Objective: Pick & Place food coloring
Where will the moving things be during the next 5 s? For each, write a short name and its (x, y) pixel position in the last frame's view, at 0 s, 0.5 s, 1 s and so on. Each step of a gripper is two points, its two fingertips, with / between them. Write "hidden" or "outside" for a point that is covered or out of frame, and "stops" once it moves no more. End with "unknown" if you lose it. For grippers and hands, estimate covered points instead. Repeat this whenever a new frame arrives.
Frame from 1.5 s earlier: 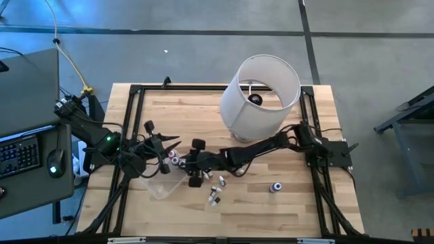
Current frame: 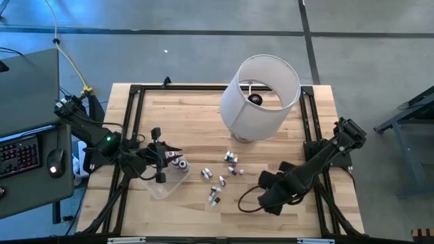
large blue food coloring bottle: hidden hidden hidden (254, 199) (247, 195) (236, 188) (231, 185) (230, 184) stops
robot's left gripper: (182, 150)/(183, 154) (182, 150)/(183, 154) (182, 159)/(183, 163) (186, 169)/(186, 173) (186, 168)/(186, 173) (189, 170)/(189, 174) (210, 177)/(210, 181) (221, 177)/(219, 184) (228, 177)/(226, 187) (227, 178)/(226, 188) (224, 177)/(223, 186)
robot's right gripper: (274, 192)/(277, 184) (277, 188)/(281, 181) (258, 200)/(260, 192) (263, 203)/(262, 195) (248, 200)/(247, 193) (234, 191)/(232, 183) (234, 190)/(233, 182) (233, 189)/(232, 181) (230, 187)/(230, 179) stops

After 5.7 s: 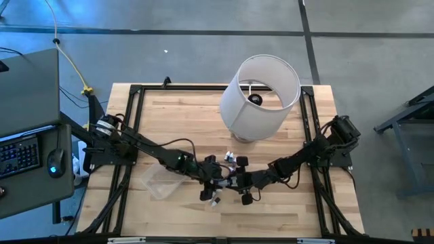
large blue food coloring bottle: (229, 182) (229, 182) (233, 184) (237, 187) (239, 187) (241, 185) (242, 184) (239, 186) (241, 179) stops
robot's left gripper: (224, 179)/(223, 188) (223, 182)/(223, 187) (225, 181)/(224, 187) (232, 186)/(231, 192) (240, 187)/(237, 194) (240, 184)/(239, 191) (241, 183)/(239, 190) (240, 185)/(238, 192) (241, 178)/(240, 185) (241, 173)/(241, 180) (242, 173)/(241, 181)
robot's right gripper: (226, 187)/(225, 179) (224, 186)/(223, 178) (228, 185)/(228, 176) (245, 190)/(246, 181) (249, 194)/(250, 183) (240, 189)/(240, 180) (241, 191)/(240, 181) (244, 191)/(245, 174) (238, 191)/(238, 173) (236, 186)/(236, 169) (236, 182)/(235, 174)

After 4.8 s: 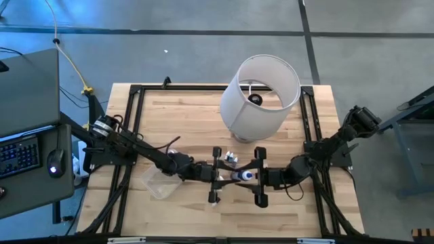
large blue food coloring bottle: (242, 176) (242, 177) (240, 175) (232, 177) (223, 181) (213, 184) (213, 184) (214, 184) (199, 178) (180, 171) (164, 165)
robot's left gripper: (241, 173)/(241, 180) (242, 173)/(241, 181) (241, 168)/(241, 183) (222, 176)/(223, 191) (218, 175)/(220, 189) (218, 177)/(219, 188) (218, 180)/(219, 187) (218, 180)/(219, 186) (204, 168)/(206, 174) (171, 172)/(172, 178) (165, 161)/(167, 166)
robot's right gripper: (235, 184)/(235, 171) (235, 181)/(235, 173) (233, 179)/(234, 171) (229, 179)/(229, 172) (205, 190)/(205, 184) (205, 189)/(205, 183) (208, 188)/(209, 181) (209, 189)/(209, 180) (212, 185)/(215, 173) (226, 183)/(230, 170) (224, 179)/(227, 167)

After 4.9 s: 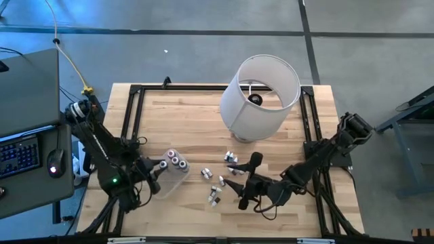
robot's left gripper: (165, 162)/(168, 167) (166, 160)/(168, 164) (165, 158)/(168, 165) (162, 157)/(165, 164) (169, 176)/(171, 185) (195, 183)/(197, 191) (212, 190)/(213, 197) (213, 191)/(214, 197) (214, 192)/(215, 199) (214, 189)/(213, 196) (215, 190)/(215, 193)
robot's right gripper: (225, 179)/(228, 167) (221, 178)/(223, 166) (220, 184)/(221, 171) (220, 186)/(220, 173) (228, 186)/(229, 174) (240, 180)/(243, 169) stops

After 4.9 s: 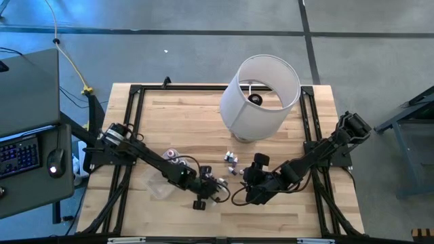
small white-capped food coloring bottle: (241, 172) (241, 172) (241, 172) (241, 172) (241, 172) (241, 172) (241, 172) (241, 172) (241, 172) (241, 172) (223, 173)
robot's left gripper: (214, 189)/(214, 193) (202, 181)/(202, 185) (169, 181)/(169, 185) (155, 176)/(156, 179) (160, 177)/(160, 181) (162, 176)/(162, 183) (166, 176)/(167, 185) stops
robot's right gripper: (241, 182)/(243, 171) (241, 182)/(243, 171) (240, 183)/(242, 172) (238, 182)/(240, 171) (236, 180)/(239, 169) (236, 181)/(239, 170) (238, 179)/(241, 168) (238, 174)/(241, 164) (240, 173)/(242, 164) (239, 174)/(241, 168) (220, 174)/(220, 171)

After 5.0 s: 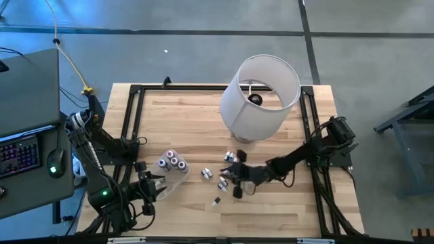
small white-capped food coloring bottle: (223, 173) (179, 185) (167, 185) hidden hidden hidden (174, 174) stops
small purple food coloring bottle: (208, 172) (208, 172) hidden (208, 172) (208, 172) (208, 172) hidden (222, 169) stops
robot's left gripper: (165, 177)/(167, 187) (165, 178)/(167, 187) (165, 178)/(167, 187) (168, 184)/(170, 194) (188, 184)/(189, 193) (208, 183)/(207, 191) (207, 172)/(206, 180) (206, 175)/(205, 181) (204, 177)/(204, 182) (198, 176)/(198, 183) (200, 178)/(199, 185)
robot's right gripper: (220, 174)/(220, 171) (174, 188)/(174, 184) (167, 187)/(167, 182) (169, 188)/(169, 180) (214, 182)/(214, 175) (239, 168)/(240, 165) (245, 164)/(246, 161) (240, 166)/(241, 163) stops

